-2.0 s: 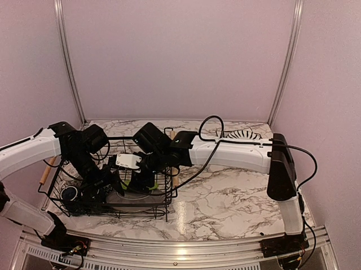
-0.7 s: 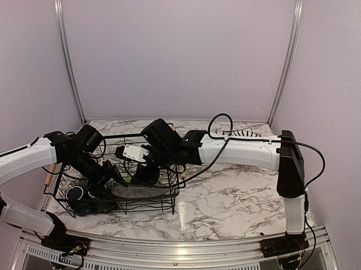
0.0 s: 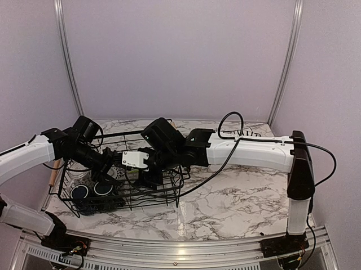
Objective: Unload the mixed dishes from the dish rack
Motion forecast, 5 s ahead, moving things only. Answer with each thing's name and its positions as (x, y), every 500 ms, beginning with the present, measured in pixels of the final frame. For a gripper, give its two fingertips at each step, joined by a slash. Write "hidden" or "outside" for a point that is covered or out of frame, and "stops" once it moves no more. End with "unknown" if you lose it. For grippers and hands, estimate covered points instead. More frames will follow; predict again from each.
gray reindeer plate: (144, 177) (144, 174) (144, 173) (144, 171) (143, 170) (142, 170) (143, 160) (143, 154) (170, 115) (224, 112) (252, 125)
robot's left gripper: (120, 183)/(130, 169) (120, 182)/(130, 168) (112, 173)/(124, 156) (93, 155)/(105, 140) (97, 157)/(109, 143) (93, 155)/(105, 141) (93, 155)/(105, 141) (91, 154)/(104, 139) (91, 153)/(104, 138) (93, 151)/(105, 136) (97, 155)/(109, 140)
robot's right gripper: (134, 187)/(135, 166) (137, 180)/(137, 167) (137, 167)/(137, 165) (139, 164)/(139, 161) (140, 161)/(140, 159) (138, 163)/(138, 161) (142, 154)/(142, 152) (141, 148)/(141, 146) (164, 109)/(166, 107) (251, 97)/(252, 98) (269, 125)/(269, 126)

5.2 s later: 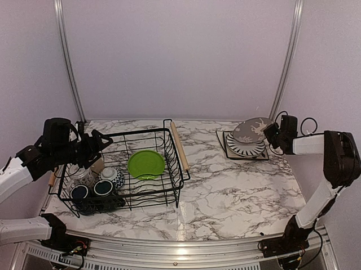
gray reindeer plate: (253, 130) (249, 135) (248, 138) (247, 140) stops
lime green plate: (146, 165) (146, 165) (146, 165) (146, 165) (146, 165) (146, 165) (145, 163) (144, 145) (152, 117) (165, 114) (196, 109)
robot's left gripper: (101, 155)/(113, 141) (117, 150)/(130, 145) (132, 146)/(146, 146) (134, 144)/(150, 149) (136, 149)/(149, 155) (140, 153)/(147, 157) (138, 151)/(140, 154) (131, 135)/(132, 135) (139, 117)/(139, 117) (148, 115)/(149, 114) (132, 117)/(147, 112)
robot's right gripper: (265, 130)/(266, 131) (261, 134)/(262, 136) (259, 133)/(263, 140) (260, 131)/(269, 142) (261, 134)/(272, 144) (249, 130)/(264, 136) (253, 123)/(268, 126) (243, 112)/(260, 113) (182, 113)/(193, 116) (176, 115)/(179, 119) (200, 115)/(201, 115)

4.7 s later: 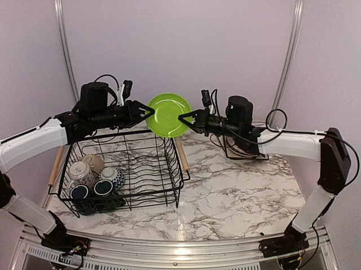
lime green plate: (169, 115) (220, 104) (249, 127) (249, 135) (249, 139) (249, 139) (249, 139) (249, 139) (249, 139) hidden hidden
blue zigzag bowl with red interior: (112, 178) (112, 178) (112, 178) (112, 178) (112, 178) (112, 179) (112, 179) (113, 179) (116, 171) (127, 141) (137, 111)
robot's left gripper: (148, 115)/(153, 112) (116, 119)/(135, 115) (85, 137)/(108, 138) (90, 149)/(112, 152) (100, 160)/(120, 165) (102, 170)/(120, 173) (105, 170)/(118, 172) (104, 172)/(115, 175) (107, 166)/(117, 167) (113, 126)/(123, 125) (123, 108)/(131, 104)
robot's right gripper: (180, 117)/(180, 118) (232, 108)/(232, 108) (256, 131)/(256, 132) (254, 138)/(256, 142) (256, 130)/(267, 141) (253, 124)/(268, 132) (242, 125)/(259, 130) (238, 122)/(255, 127) (220, 119)/(239, 121) (170, 111)/(183, 116) (146, 106)/(151, 114)

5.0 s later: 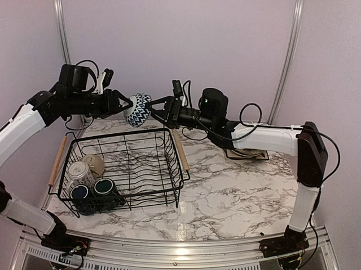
blue zigzag bowl with red interior: (138, 110) (172, 108) (211, 128) (240, 166) (240, 171) stops
dark green mug: (107, 194) (107, 194) (107, 194) (107, 194) (107, 194) (108, 194) (111, 191) (117, 180) (124, 151) (134, 116) (141, 95)
robot's left gripper: (123, 108)/(131, 104) (132, 110)/(141, 105) (95, 116)/(115, 111) (101, 157)/(122, 162) (100, 175)/(120, 181) (94, 184)/(117, 190) (97, 185)/(118, 189) (106, 170)/(127, 174) (110, 143)/(131, 146) (118, 112)/(138, 113) (120, 89)/(139, 87)
robot's right gripper: (146, 106)/(151, 114) (147, 106)/(148, 106) (208, 104)/(209, 104) (227, 170)/(228, 169) (227, 177)/(231, 176) (224, 179)/(240, 172) (225, 166)/(247, 158) (203, 128)/(226, 122) (151, 126)/(165, 122) (151, 107)/(161, 111) (153, 94)/(151, 111)

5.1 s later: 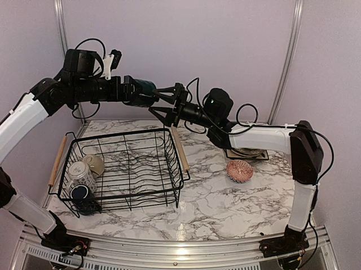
dark green mug: (141, 93) (142, 97) (173, 80) (202, 99) (204, 127) (202, 135) (201, 141) stops
white floral mug: (81, 177) (81, 177) (81, 177) (81, 177) (81, 177) (81, 177) (81, 177) (81, 177) (82, 178) (83, 178) (89, 168)
navy blue mug: (83, 200) (83, 200) (83, 200) (83, 200) (83, 200) (83, 200) (83, 200) (83, 200) (84, 200) (85, 200) (94, 198)
robot's left gripper: (122, 89)/(141, 88) (125, 92)/(143, 94) (123, 92)/(140, 94) (91, 104)/(111, 98) (76, 149)/(99, 148) (73, 159)/(96, 163) (71, 161)/(94, 164) (67, 167)/(91, 168) (68, 171)/(91, 171) (69, 171)/(91, 170) (74, 160)/(96, 157)
robot's right gripper: (153, 92)/(150, 109) (148, 99)/(147, 101) (168, 93)/(168, 95) (207, 109)/(209, 109) (206, 140)/(208, 139) (204, 146)/(206, 145) (204, 152)/(206, 151) (201, 152)/(209, 149) (197, 142)/(216, 136) (203, 135)/(223, 129) (199, 124)/(220, 119)

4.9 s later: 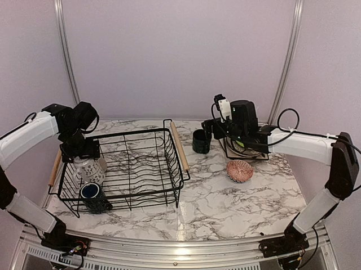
white floral mug: (89, 170) (95, 151) (106, 132) (120, 121) (152, 110) (190, 109) (202, 141) (207, 153) stops
navy blue mug: (94, 198) (95, 198) (95, 198) (95, 198) (95, 198) (95, 198) (95, 198) (93, 199) (93, 197) (102, 172) (120, 123)
robot's left gripper: (74, 161)/(96, 158) (76, 144)/(98, 139) (88, 127)/(108, 116) (102, 120)/(117, 106) (104, 114)/(115, 101) (88, 155)/(110, 150) (80, 181)/(103, 182) (80, 193)/(104, 194) (79, 195)/(102, 196) (87, 172)/(109, 172) (114, 114)/(128, 106)
robot's right gripper: (202, 125)/(222, 120) (173, 107)/(190, 107) (136, 123)/(145, 130) (129, 114)/(130, 119) (142, 116)/(142, 116) (196, 108)/(198, 108) (200, 162)/(201, 161) (201, 163)/(202, 162) (195, 163)/(206, 154) (192, 140)/(212, 129) (167, 100)/(174, 103)

